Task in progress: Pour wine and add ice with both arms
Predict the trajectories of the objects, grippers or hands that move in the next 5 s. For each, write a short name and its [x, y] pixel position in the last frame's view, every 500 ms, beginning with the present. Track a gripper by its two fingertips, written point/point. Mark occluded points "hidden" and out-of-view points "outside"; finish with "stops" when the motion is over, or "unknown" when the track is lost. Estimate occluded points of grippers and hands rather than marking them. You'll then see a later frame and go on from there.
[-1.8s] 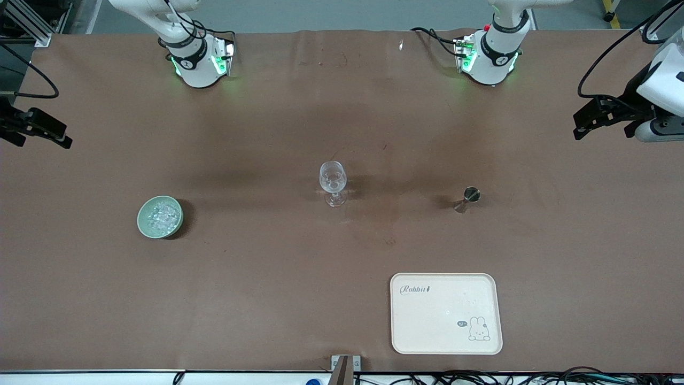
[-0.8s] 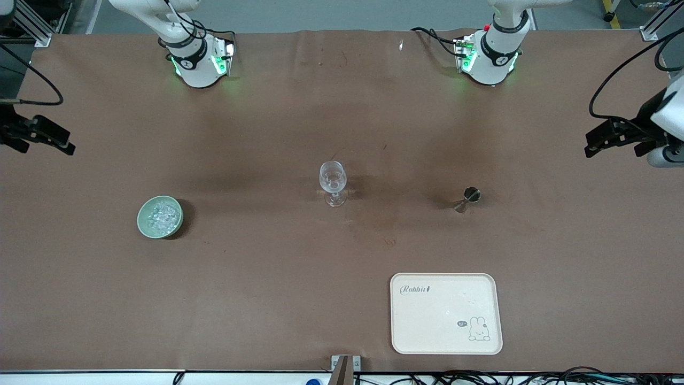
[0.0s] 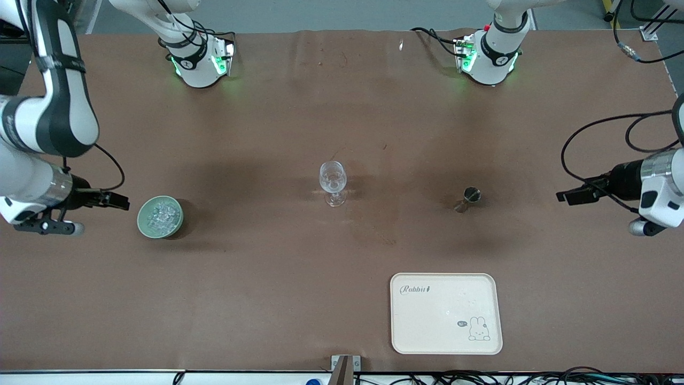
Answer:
steel jigger: [467, 200] [467, 200] [467, 200] [467, 200] [467, 200] [467, 200] [467, 200] [465, 200] [451, 200] [417, 199] [382, 197]
clear ice cube: [166, 217] [166, 217] [166, 217] [166, 217] [166, 217] [166, 217] [166, 217] [155, 214] [128, 200] [84, 167] [40, 134]
robot's left gripper: [558, 197]/[583, 184] [536, 220]/[545, 197] [508, 223]/[511, 199] [487, 214]/[490, 190] [472, 211]/[476, 188] [464, 210]/[467, 189] [460, 206]/[462, 192] [459, 202]/[460, 196] [451, 208]/[452, 202] [420, 216]/[421, 209] [379, 208]/[380, 201]
robot's right gripper: [93, 204]/[126, 207] [114, 222]/[145, 224] [137, 218]/[163, 219] [146, 214]/[169, 215] [148, 214]/[169, 215] [149, 214]/[169, 215] [153, 214]/[167, 215] [156, 215]/[163, 216] [115, 193]/[123, 194] [58, 147]/[68, 147] [33, 127]/[45, 128]

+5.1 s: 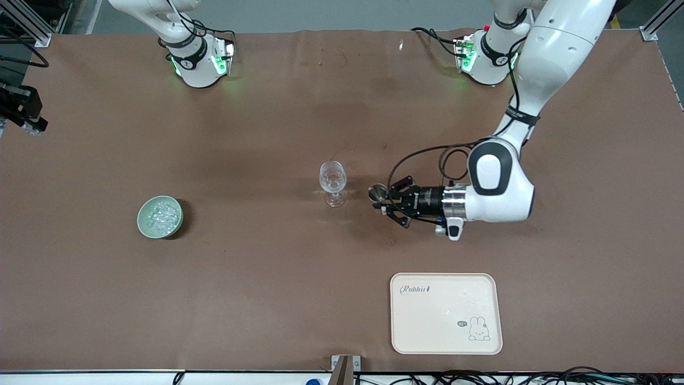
steel jigger: [377, 197] [358, 186] [352, 178] [349, 178] [348, 176] [347, 171] [346, 170] [346, 170] [346, 171] [344, 169] [342, 166]
clear ice cube: [34, 129] [52, 137] [56, 139] stops
robot's left gripper: [374, 206]/[375, 199] [354, 193]/[355, 186] [353, 186]/[354, 179] [349, 185]/[350, 178] [349, 184]/[350, 177] [348, 179]/[349, 172] [350, 178]/[351, 171] [350, 178]/[351, 171] [352, 180]/[352, 173] [350, 179]/[351, 173] [343, 173]/[345, 167]
robot's right gripper: [33, 127]/[45, 127] [52, 134]/[62, 135] [55, 135]/[65, 135] stops

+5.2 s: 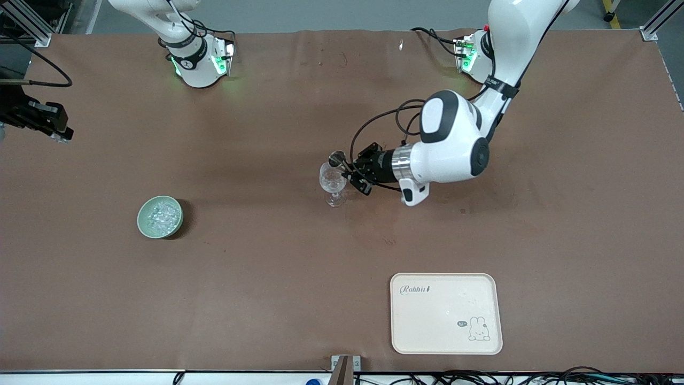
steel jigger: [341, 166] [390, 216] [442, 270] [472, 290] stops
clear ice cube: [62, 139] [104, 141] [212, 163] [294, 172] [336, 167] [340, 168] [337, 173] [335, 177] [334, 184] stops
robot's left gripper: [343, 175]/[346, 168] [388, 223]/[388, 215] [439, 278]/[436, 270] [469, 296]/[465, 289] [472, 297]/[469, 290] [470, 297]/[466, 290] [470, 298]/[466, 292] [472, 302]/[464, 287] [486, 300]/[475, 270] [516, 279]/[519, 250] [548, 251]/[573, 229]
robot's right gripper: [60, 135]/[71, 135] [96, 137]/[107, 137] [208, 161]/[217, 161] [284, 172]/[293, 173] [326, 163]/[334, 164] [333, 166]/[341, 166] [330, 169]/[337, 170] [321, 168]/[341, 170] [314, 166]/[347, 169] [256, 182]/[292, 187] [173, 172]/[210, 181]

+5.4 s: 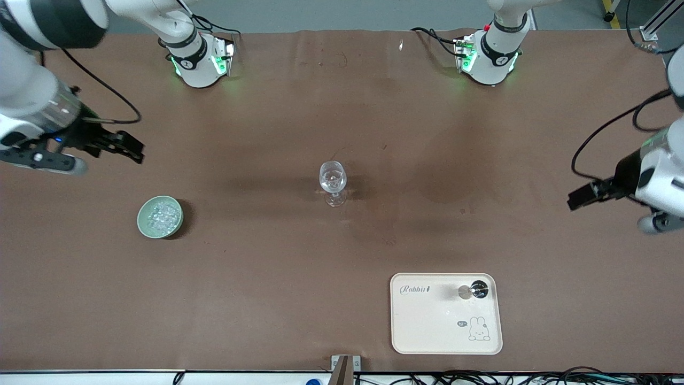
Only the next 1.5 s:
robot's left gripper: [572, 205]/[612, 195] [573, 140]/[620, 137] [566, 112]/[612, 109] [571, 111]/[618, 108]
robot's right gripper: [100, 154]/[140, 159] [12, 130]/[60, 129] outside/[16, 117] outside/[36, 136]

